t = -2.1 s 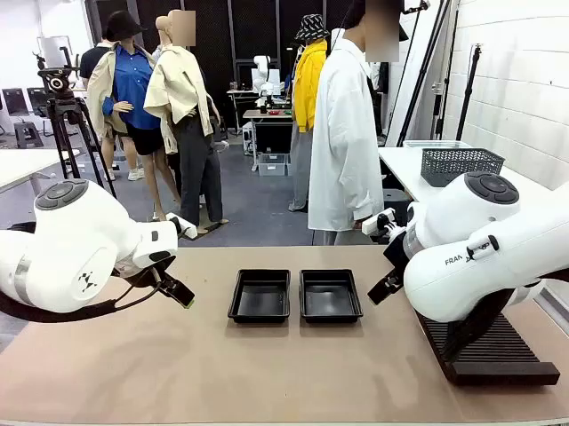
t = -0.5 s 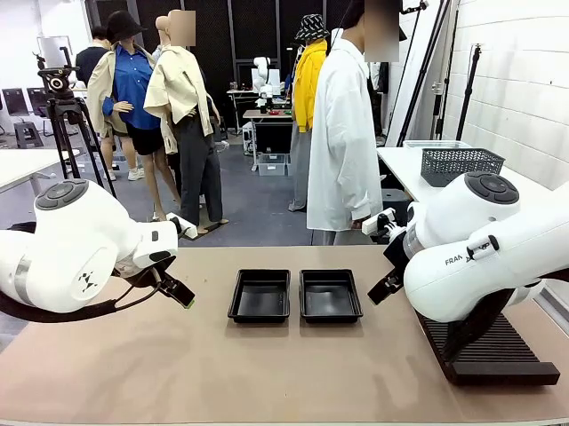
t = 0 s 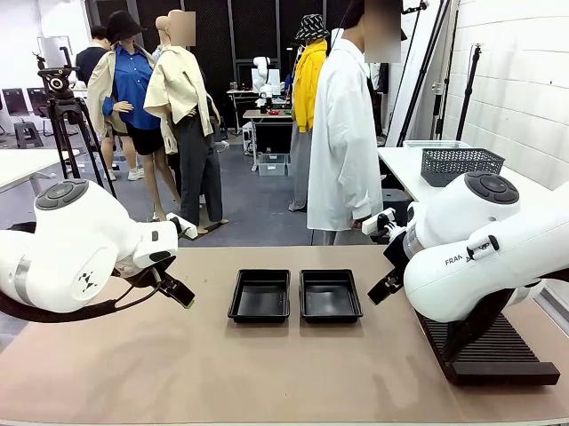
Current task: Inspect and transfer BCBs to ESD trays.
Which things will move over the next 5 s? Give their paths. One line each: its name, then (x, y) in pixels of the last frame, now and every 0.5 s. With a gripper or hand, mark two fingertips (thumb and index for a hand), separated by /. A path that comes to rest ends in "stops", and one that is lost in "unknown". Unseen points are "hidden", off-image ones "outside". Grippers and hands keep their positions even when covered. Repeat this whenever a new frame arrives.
green circuit board: hidden hidden hidden hidden hidden hidden (438, 131) (432, 128) (424, 127) (421, 128) (423, 136)
hand on the right: (368, 224)/(363, 228) (370, 221)/(365, 227) (402, 201)/(401, 207) (433, 182)/(436, 187) (459, 165)/(464, 171) (457, 155)/(462, 161) (440, 126)/(444, 131) (433, 121)/(438, 126) (425, 120)/(430, 124) (422, 121)/(428, 126) (420, 131)/(428, 138)
hand on the left: outside outside outside outside outside outside (395, 148)/(389, 154) outside outside outside (417, 119)/(424, 123)
robot's left gripper: (188, 305)/(161, 287) (191, 286)/(162, 276) (157, 256)/(131, 255) (106, 231)/(97, 248) (16, 222)/(26, 252) stops
robot's right gripper: (402, 280)/(374, 300) (408, 265)/(379, 281) (416, 242)/(390, 243) (458, 232)/(453, 214) (531, 245)/(554, 222) (544, 250)/outside stops

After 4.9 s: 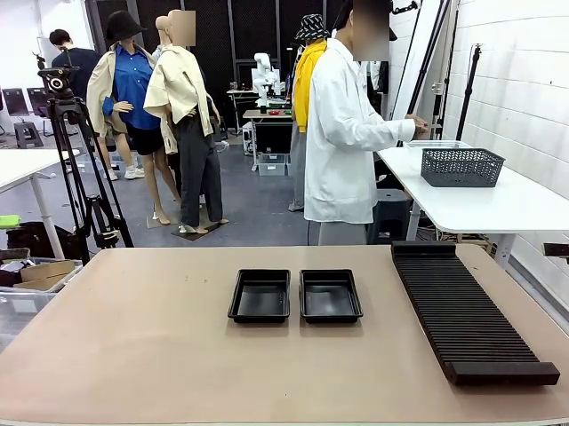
green circuit board: (424, 127) (420, 175) (417, 222) (442, 267) (455, 286) stops
hand on the right: (421, 122)/(429, 129) (414, 164)/(424, 174) (407, 206)/(419, 220) (434, 251)/(445, 264) (451, 272)/(459, 284) (452, 273)/(469, 292) (441, 220)/(459, 219) (390, 208)/(396, 213) (372, 220)/(371, 226) (381, 220)/(379, 226) (429, 161)/(430, 169)
robot's right gripper: (543, 250)/outside (543, 250)/outside (543, 250)/outside (543, 250)/outside (543, 250)/outside (543, 250)/outside (543, 250)/outside (543, 250)/outside (543, 250)/outside (530, 242)/(546, 224) (505, 227)/(510, 216)

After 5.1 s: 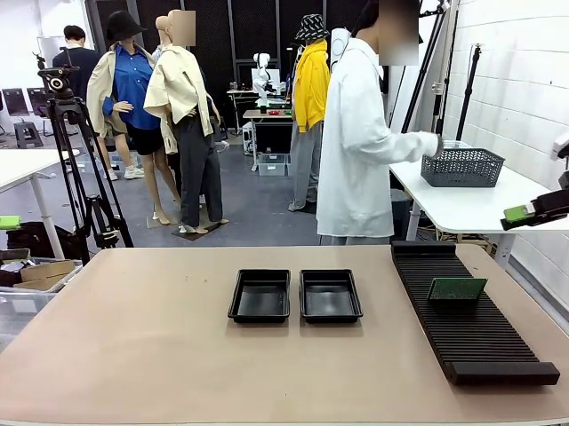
hand on the right: (439, 147)/(441, 155) (461, 160)/(466, 166) (460, 163)/(466, 168) (465, 141)/(470, 147) (462, 120)/(467, 126) (455, 121)/(461, 127) (458, 119)/(464, 123) (461, 117)/(467, 120) (462, 116)/(468, 119) (463, 117)/(469, 121) (462, 120)/(468, 125)
robot's right gripper: (502, 226)/(505, 216) (493, 232)/(488, 231) (487, 243)/(489, 254) (461, 246)/(476, 265) (458, 251)/(475, 272) (458, 256)/(473, 279) (455, 266)/(469, 289) (453, 273)/(467, 295) (453, 277)/(466, 297) (455, 283)/(462, 292) (458, 287)/(458, 288)

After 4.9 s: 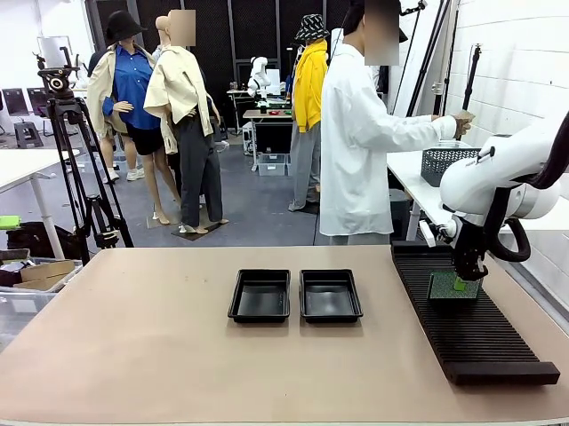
green circuit board: (455, 286) (455, 285) (458, 278) (460, 254) (455, 241) (438, 237) (421, 241) (393, 240) (357, 241) (325, 250) (294, 264)
green circuit board: (462, 117) (459, 119) (452, 135) hidden hidden hidden hidden hidden hidden hidden hidden
hand on the right: (465, 119)/(471, 123) (452, 125)/(457, 130) (453, 134)/(459, 138) (444, 138)/(449, 145) (443, 138)/(447, 144) (429, 151)/(431, 158) (389, 196)/(387, 203) (362, 227)/(357, 234) (366, 225)/(361, 232) outside outside
hand on the left: (439, 118)/(445, 120) (454, 117)/(461, 114) (445, 127)/(451, 130) (439, 134)/(445, 138) (437, 134)/(444, 138) (420, 133)/(425, 138) (394, 134)/(397, 140) outside outside outside outside
robot's right gripper: (458, 287)/(458, 288) (458, 287)/(458, 288) (460, 278)/(461, 279) (462, 253)/(462, 253) (462, 246)/(462, 246) (439, 236)/(438, 237) (422, 245)/(421, 245) (395, 241)/(394, 240) (356, 235)/(356, 234) (324, 249)/(324, 248) (294, 264)/(293, 263)

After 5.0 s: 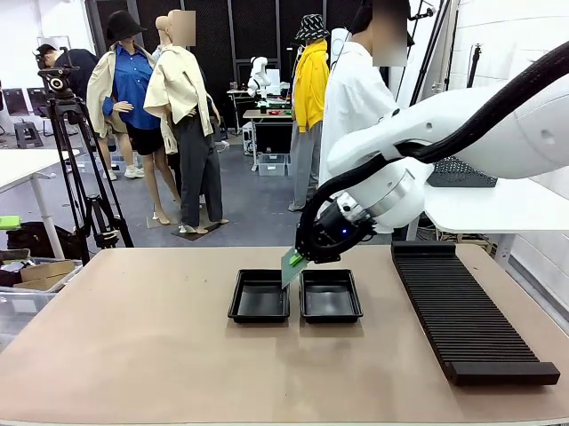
green circuit board: (294, 264) (276, 274) (266, 281) (259, 285) (255, 286) (254, 286) (254, 286) (257, 292) (264, 300) stops
robot's right gripper: (294, 264)/(293, 263) (277, 271)/(276, 271) (266, 278)/(265, 278) (261, 283)/(260, 282) (257, 281)/(256, 281) (257, 282)/(256, 281) (257, 282)/(256, 281) (263, 282)/(250, 275) (280, 273)/(250, 258) (286, 272)/(252, 258) (286, 272)/(252, 258)

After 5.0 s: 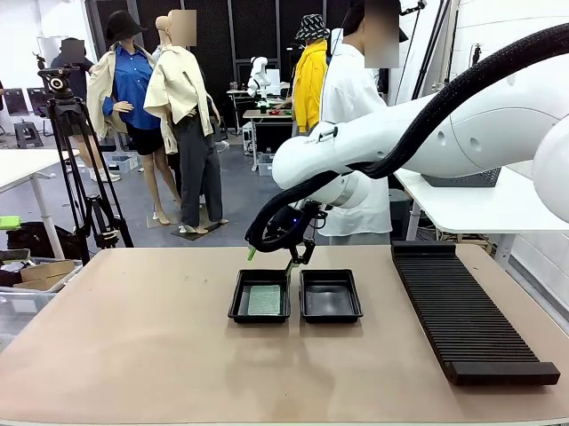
green circuit board: hidden hidden hidden hidden hidden hidden (404, 217) (438, 269) (449, 275) stops
hand on the right: outside outside outside outside outside outside (399, 201)/(406, 212) (437, 256)/(445, 269) (453, 262)/(461, 272) (446, 246)/(456, 258) (392, 224)/(390, 232)
robot's left gripper: (20, 225)/(28, 253) (20, 225)/(28, 253) (20, 225)/(28, 253) (39, 213)/(43, 242) (95, 195)/(85, 223) (150, 200)/(127, 225) (189, 219)/(160, 239) (192, 217)/(162, 238) (198, 222)/(168, 242) stops
robot's right gripper: (286, 272)/(252, 258) (286, 272)/(252, 258) (286, 272)/(252, 258) (297, 257)/(263, 240) (337, 245)/(306, 223) (372, 245)/(346, 218) (403, 250)/(380, 221) (430, 298)/(400, 268) (467, 291)/(439, 257) (461, 293)/(432, 260) (461, 293)/(432, 260)

